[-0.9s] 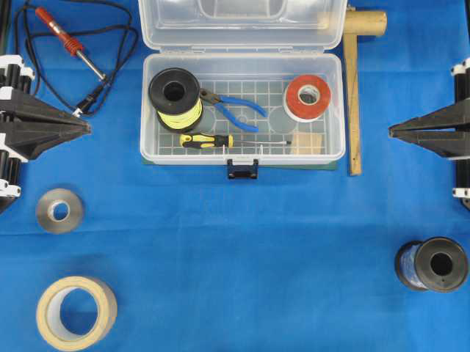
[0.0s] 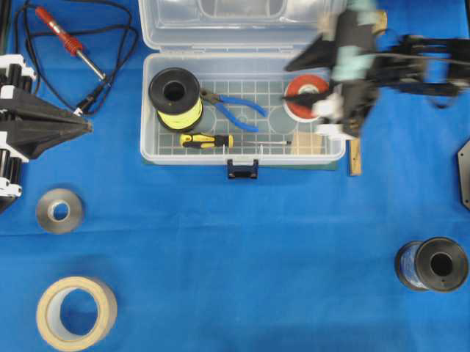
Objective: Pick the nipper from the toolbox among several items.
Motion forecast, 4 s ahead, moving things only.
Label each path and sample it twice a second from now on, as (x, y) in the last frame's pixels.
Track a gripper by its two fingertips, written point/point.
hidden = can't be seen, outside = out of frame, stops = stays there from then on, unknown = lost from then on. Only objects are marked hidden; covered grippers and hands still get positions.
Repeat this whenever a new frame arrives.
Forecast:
blue-handled nipper pliers: (227, 107) (227, 107) (227, 107) (230, 101) (242, 121) (240, 214) (245, 236) stops
robot's right gripper: (280, 102)/(288, 63) (246, 111)/(255, 77) (241, 109)/(246, 91) (243, 89)/(245, 79) (266, 119)/(267, 107) (262, 205)/(262, 193) (263, 231)/(263, 220) (268, 240)/(268, 196) (330, 197)/(327, 146)

